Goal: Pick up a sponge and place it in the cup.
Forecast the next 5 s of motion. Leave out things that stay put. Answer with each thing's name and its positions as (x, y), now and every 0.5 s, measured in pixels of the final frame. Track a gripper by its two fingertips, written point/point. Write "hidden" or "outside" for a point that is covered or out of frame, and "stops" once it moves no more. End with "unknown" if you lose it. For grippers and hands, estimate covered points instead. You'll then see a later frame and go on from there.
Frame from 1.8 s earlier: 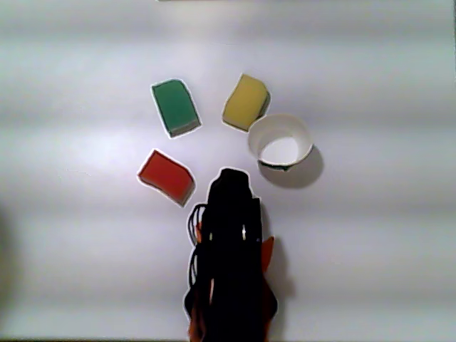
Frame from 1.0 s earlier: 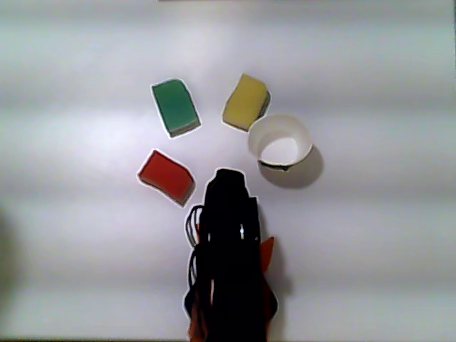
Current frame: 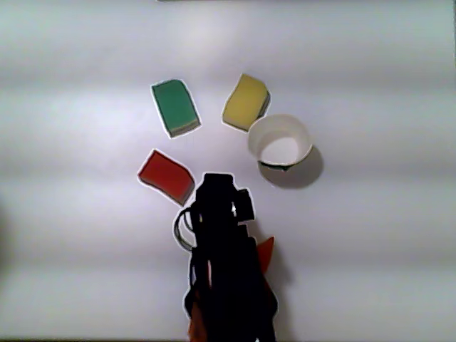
black robot gripper: (220, 207)/(220, 201) (182, 194)/(180, 188) (175, 170)/(172, 163) (169, 177)/(167, 165) (165, 187)/(164, 165) (165, 190)/(165, 167) (166, 193)/(165, 162) (167, 195)/(164, 158) (165, 196)/(163, 159) (164, 197)/(162, 161) (165, 200)/(162, 164)

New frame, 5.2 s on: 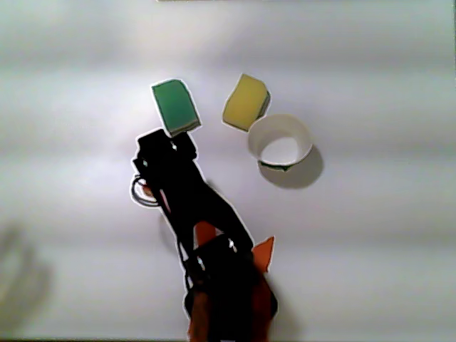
red sponge: (169, 184) (166, 187) (165, 185) hidden hidden (264, 108) (271, 121) (274, 125) hidden hidden (278, 143)
black robot gripper: (166, 201)/(162, 165) (166, 201)/(161, 175) (166, 184)/(162, 166) (165, 151)/(161, 135) (223, 113)/(219, 97) (259, 116)/(256, 100) (271, 131)/(268, 116) (274, 138)/(272, 118) (274, 142)/(272, 112) (267, 152)/(268, 117) (245, 173)/(246, 138)

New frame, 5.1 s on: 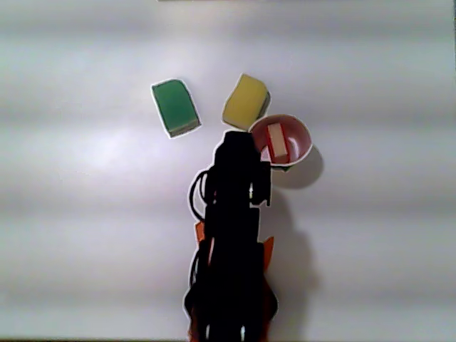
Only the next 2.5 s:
black robot gripper: (239, 178)/(240, 143) (231, 171)/(232, 143) (229, 146)/(229, 133) (225, 130)/(223, 123) (226, 152)/(225, 145) (226, 181)/(227, 174)

